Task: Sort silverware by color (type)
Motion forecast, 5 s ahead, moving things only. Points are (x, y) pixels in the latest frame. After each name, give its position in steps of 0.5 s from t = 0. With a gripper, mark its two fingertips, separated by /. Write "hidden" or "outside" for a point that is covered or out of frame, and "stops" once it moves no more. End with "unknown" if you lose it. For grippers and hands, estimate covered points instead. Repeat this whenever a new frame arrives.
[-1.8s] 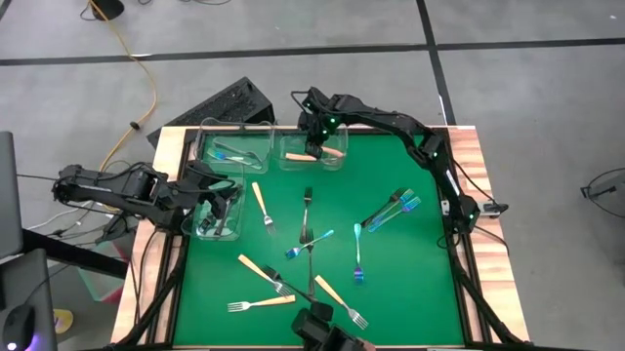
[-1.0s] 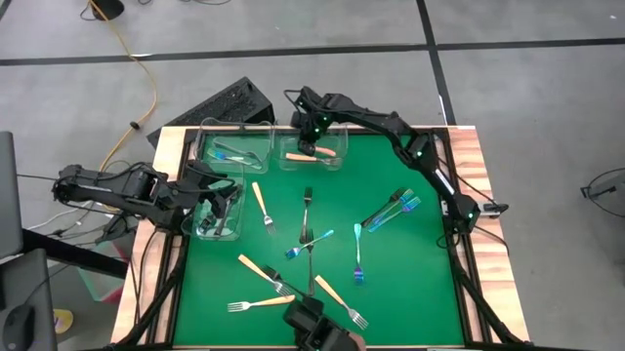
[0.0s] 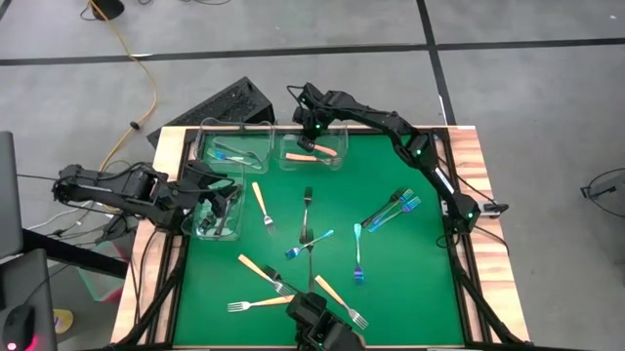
robot's left gripper: (227, 176)/(236, 186) (227, 176)/(236, 186) (227, 176)/(236, 186) (227, 176)/(236, 186) (239, 199)/(242, 212) (251, 224)/(250, 239) (270, 208)/(274, 223) (294, 203)/(303, 213) (303, 200)/(314, 209) (302, 209)/(311, 215) (308, 214)/(308, 214)
robot's right gripper: (298, 144)/(299, 142) (296, 139)/(297, 136) (301, 115)/(302, 111) (339, 91)/(341, 87) (398, 117)/(400, 112) (427, 126)/(428, 121) stops

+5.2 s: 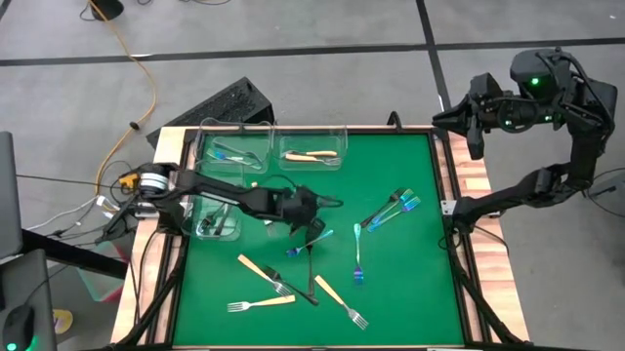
black fork: (300, 212) (291, 195) (282, 179) (281, 187) (285, 195) (290, 197) (296, 200) (299, 203) (299, 207) (297, 216) (293, 216)
robot's left gripper: (315, 211)/(315, 211) (298, 164)/(298, 164) (283, 157)/(284, 157) (283, 196)/(283, 196) (285, 204)/(285, 204) (294, 201)/(294, 201) (293, 201)/(293, 201) (301, 205)/(301, 205) (302, 205)/(302, 205) (307, 205)/(300, 209) (290, 188)/(278, 194)
robot's right gripper: (430, 126)/(431, 120) (395, 133)/(397, 128) (318, 150)/(318, 139) (305, 183)/(297, 158) (308, 184)/(298, 158) (311, 201)/(299, 175) (318, 200)/(305, 171) (313, 198)/(302, 176) (307, 187)/(307, 186) stops

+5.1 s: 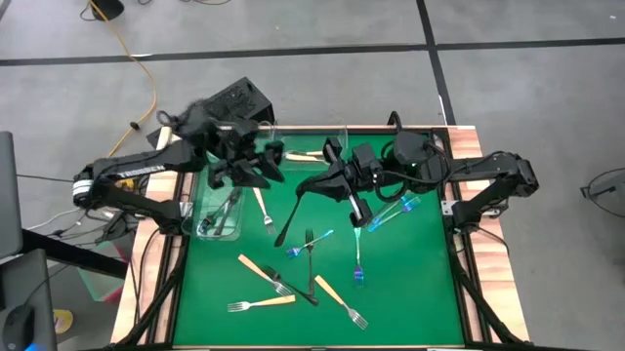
black fork: (292, 214) (258, 195) (222, 180) (216, 190) (220, 197) (225, 198) (229, 197) (232, 198) (230, 199) (227, 200) (223, 201)
robot's left gripper: (282, 180)/(270, 185) (215, 142)/(205, 152) (177, 137)/(170, 148) (171, 139)/(165, 151) (177, 134)/(174, 144) (178, 131)/(177, 140) (180, 130)/(180, 139) (181, 130)/(182, 139) stops
robot's right gripper: (304, 186)/(303, 185) (268, 162)/(268, 162) (227, 158)/(227, 158) (216, 167)/(217, 167) (224, 174)/(224, 174) (227, 175)/(227, 175) (230, 178)/(230, 177) (226, 184)/(230, 177) (227, 185)/(233, 176) (232, 187)/(237, 176) (236, 177)/(239, 164)

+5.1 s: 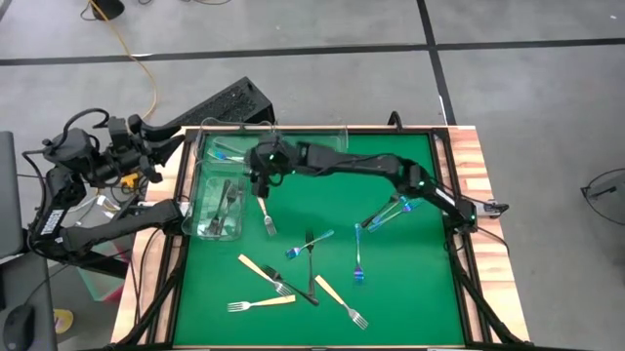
robot's left gripper: (181, 127)/(184, 135) (192, 123)/(197, 131) (227, 127)/(228, 135) (253, 148)/(252, 157) (273, 189)/(271, 199) (282, 217)/(281, 228) (279, 226)/(275, 236) (274, 213)/(268, 221) (273, 209)/(266, 216) (281, 194)/(278, 203) (288, 159)/(290, 170)
robot's right gripper: (242, 172)/(245, 158) (290, 134)/(294, 117) (393, 132)/(397, 115) (424, 147)/(431, 134) (383, 178)/(389, 165) (369, 193)/(374, 180) (364, 196)/(368, 183) (363, 197)/(368, 184) (363, 197)/(368, 184) (362, 197)/(366, 184) (331, 202)/(336, 189)

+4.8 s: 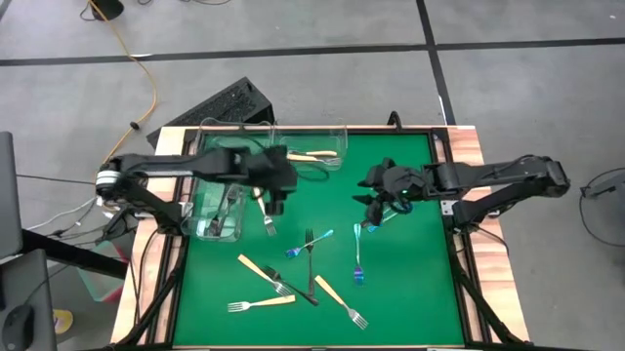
wooden-handled fork: (264, 209) (264, 209) (264, 209) (264, 209) (264, 209) (264, 209) (273, 208) (272, 217) (275, 207) (283, 188) (308, 158)
robot's left gripper: (295, 179)/(295, 190) (259, 151)/(261, 164) (211, 151)/(212, 163) (192, 151)/(192, 163) (191, 153)/(192, 165) (191, 153)/(192, 166) (191, 153)/(192, 165) (191, 154)/(192, 167) (191, 154)/(192, 167) (190, 150)/(192, 162) (188, 144)/(191, 155)
robot's right gripper: (350, 198)/(355, 186) (306, 209)/(312, 197) (256, 223)/(263, 212) (260, 222)/(267, 213) (256, 213)/(267, 203) (258, 212)/(269, 203) (271, 220)/(283, 211) (279, 228)/(279, 227) (280, 230)/(280, 229) (295, 199)/(295, 198) (326, 158)/(326, 158)

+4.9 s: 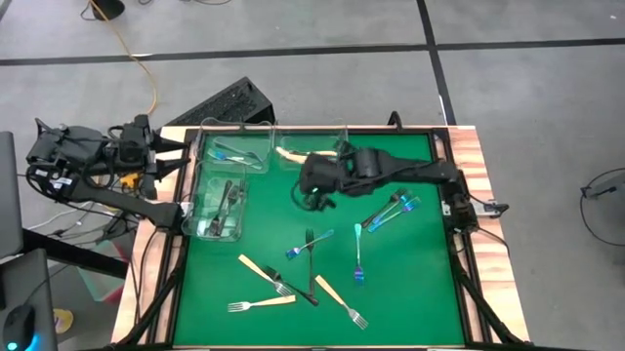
wooden-handled fork: (303, 162) (328, 142) (353, 123) (335, 126) (313, 141) (313, 146) (313, 148) (313, 151) stops
robot's left gripper: (190, 147)/(192, 159) (182, 130)/(188, 140) (178, 128)/(185, 136) (172, 121)/(180, 129) (172, 120)/(180, 129) (171, 120)/(180, 129) (170, 119)/(179, 128) (170, 120)/(178, 129) (188, 133)/(194, 143) (257, 203)/(256, 215) (290, 246)/(284, 257)
robot's right gripper: (322, 167)/(322, 166) (339, 144)/(339, 144) (370, 131)/(370, 130) (339, 136)/(340, 136) (321, 145)/(321, 145) (319, 150)/(319, 150) (319, 153)/(319, 152) (318, 154)/(319, 148) (324, 134)/(324, 124) (361, 155)/(360, 144) (399, 181)/(398, 169)

